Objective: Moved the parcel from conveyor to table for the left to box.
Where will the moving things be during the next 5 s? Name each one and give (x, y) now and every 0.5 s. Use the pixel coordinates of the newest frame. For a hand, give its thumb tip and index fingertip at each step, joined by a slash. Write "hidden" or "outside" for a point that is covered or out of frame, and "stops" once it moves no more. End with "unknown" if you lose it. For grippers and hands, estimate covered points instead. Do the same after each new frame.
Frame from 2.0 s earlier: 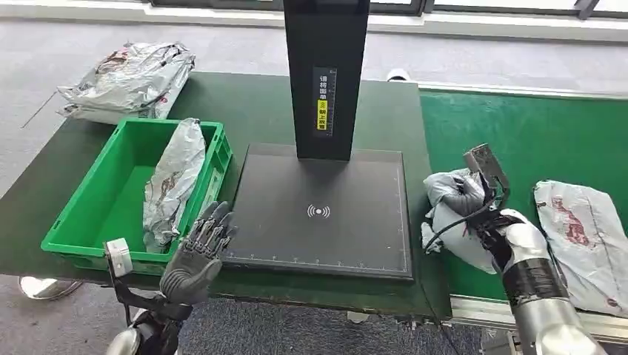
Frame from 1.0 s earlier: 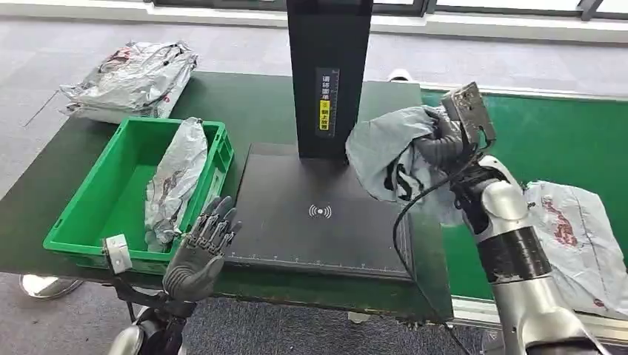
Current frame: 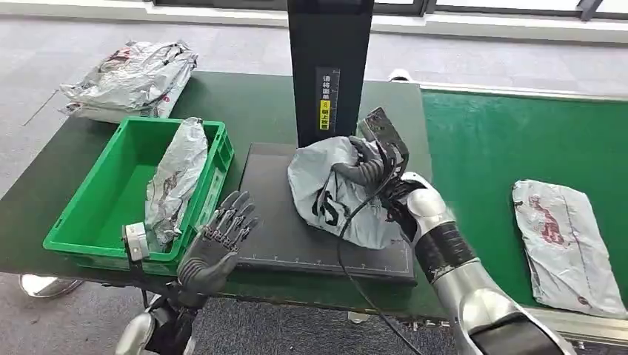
grey mailer bag with black and red print: (343, 191) (330, 188) (326, 189) (327, 190) (327, 190) (327, 190) (328, 192) (329, 195) (331, 193) (232, 167) (163, 123)
flat grey mailer bag with red print: (566, 247) (560, 246) (553, 246) (548, 245) (541, 244) (533, 243) (527, 243) (520, 242) (514, 241) (506, 240) (498, 239)
left robot hand: (235, 256)/(246, 193) (240, 249)/(251, 190) (238, 254)/(248, 196) (230, 263)/(234, 204) (256, 264)/(244, 197) (303, 241)/(315, 188) (318, 213)/(320, 175) (313, 203)/(310, 181) (306, 203)/(303, 180) (204, 132)/(193, 110) (117, 73)/(97, 47)
right robot hand: (334, 168)/(350, 140) (316, 170)/(342, 135) (324, 175)/(348, 134) (358, 188)/(385, 138) (393, 233)/(442, 156) (385, 251)/(432, 159) (377, 250)/(420, 157) (374, 249)/(418, 159) (372, 252)/(421, 167) (392, 257)/(447, 175) (398, 256)/(453, 176)

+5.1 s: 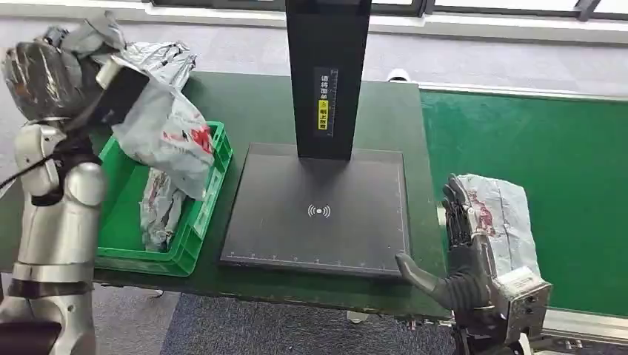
grey mailer bag with black and red print: (150, 113) (34, 29) (66, 47) (97, 67) (128, 89) (145, 115) (154, 142) stops
flat grey mailer bag with red print: (496, 239) (491, 239) (484, 239) (479, 238) (473, 237) (468, 236) (462, 234) stops
left robot hand: (100, 62)/(78, 34) outside outside outside (77, 19)/(25, 0) (64, 39)/(25, 9) (43, 73)/(25, 25) (47, 57)/(32, 25) (119, 55)/(100, 22) (211, 193)/(198, 121) (222, 208)/(210, 138)
right robot hand: (398, 256)/(453, 176) (400, 253)/(450, 177) (400, 253)/(449, 177) (400, 256)/(448, 180) (400, 262)/(448, 187) (398, 265)/(444, 188) (394, 266)/(438, 186) (399, 259)/(444, 185) (434, 228)/(488, 172) (502, 199)/(549, 157) (467, 228)/(498, 183)

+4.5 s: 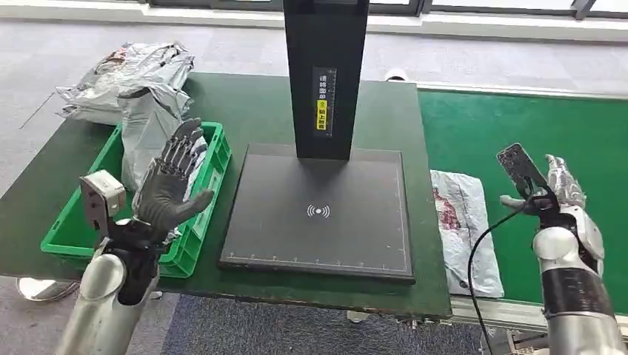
flat grey mailer bag with red print: (459, 233) (459, 233) (459, 233) (458, 233) (457, 233) (454, 232) (453, 235) (453, 233) (454, 204) (457, 165) (440, 144)
left robot hand: (211, 193)/(198, 121) (222, 208)/(210, 138) (229, 220)/(218, 152) (223, 220)/(211, 158) (227, 218)/(215, 159) (233, 217)/(220, 157) (232, 223)/(218, 164) (223, 231)/(207, 172) (216, 236)/(196, 177) (213, 236)/(191, 178) (215, 231)/(193, 173)
right robot hand: (502, 199)/(549, 157) (467, 228)/(498, 183) (442, 250)/(460, 203) (461, 243)/(474, 196) (468, 255)/(477, 211) (454, 269)/(454, 230) (450, 253)/(452, 230) (445, 235)/(457, 218) (456, 197)/(469, 182) (479, 156)/(493, 144) (467, 132)/(482, 121)

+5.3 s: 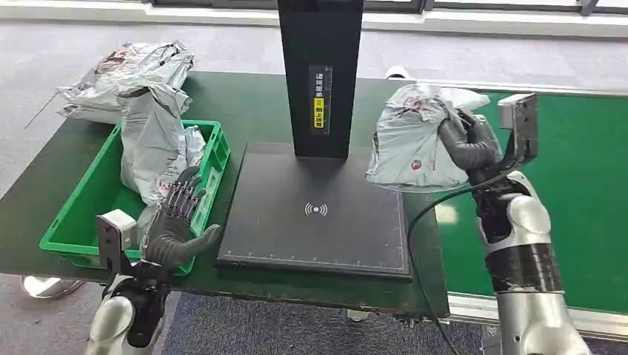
flat grey mailer bag with red print: (420, 138) (312, 199) (298, 194) (298, 202) (298, 204) (298, 204) (298, 205) (297, 206) stops
left robot hand: (218, 228)/(196, 169) (234, 221)/(217, 160) (237, 220)/(222, 160) (230, 229)/(211, 169) (220, 241)/(196, 181) (245, 246)/(231, 172) (260, 238)/(251, 177) (270, 228)/(265, 186) (280, 217)/(279, 195) (278, 199)/(279, 184) (273, 179)/(276, 168)
right robot hand: (444, 124)/(459, 112) (317, 183)/(327, 174) (286, 228)/(290, 192) (304, 216)/(304, 147) (350, 218)/(368, 133) (394, 235)/(444, 137) (403, 241)/(460, 142) (405, 244)/(462, 147) (406, 247)/(463, 152) (410, 247)/(469, 154) (414, 247)/(475, 154)

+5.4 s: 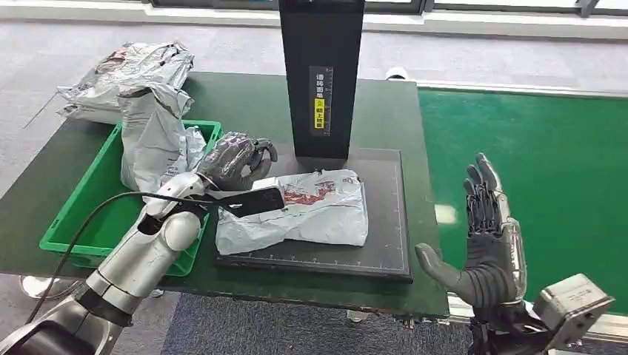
grey mailer bag with black and red print: (154, 142) (154, 142) (154, 142) (154, 142) (154, 142) (154, 142) (154, 142) (154, 142) (154, 144) (153, 149) (158, 156)
flat grey mailer bag with red print: (293, 211) (293, 210) (293, 210) (288, 209) (280, 208) (279, 189) (246, 102) (89, 43) (86, 76) (157, 144) (166, 159)
left robot hand: (269, 163)/(274, 155) (272, 189)/(283, 176) (276, 222)/(293, 201) (273, 229)/(287, 208) (265, 218)/(271, 201) (260, 202)/(266, 184) (217, 133)/(214, 107) (94, 78)/(55, 44) (87, 100)/(61, 78) (154, 171)/(147, 153) (165, 187)/(158, 168)
right robot hand: (418, 247)/(481, 155) (417, 247)/(477, 154) (415, 246)/(472, 153) (412, 249)/(466, 155) (408, 254)/(460, 158) (412, 256)/(465, 161) (432, 262)/(499, 174) (437, 261)/(505, 176) (429, 255)/(491, 168) (421, 256)/(478, 166) (426, 253)/(486, 166)

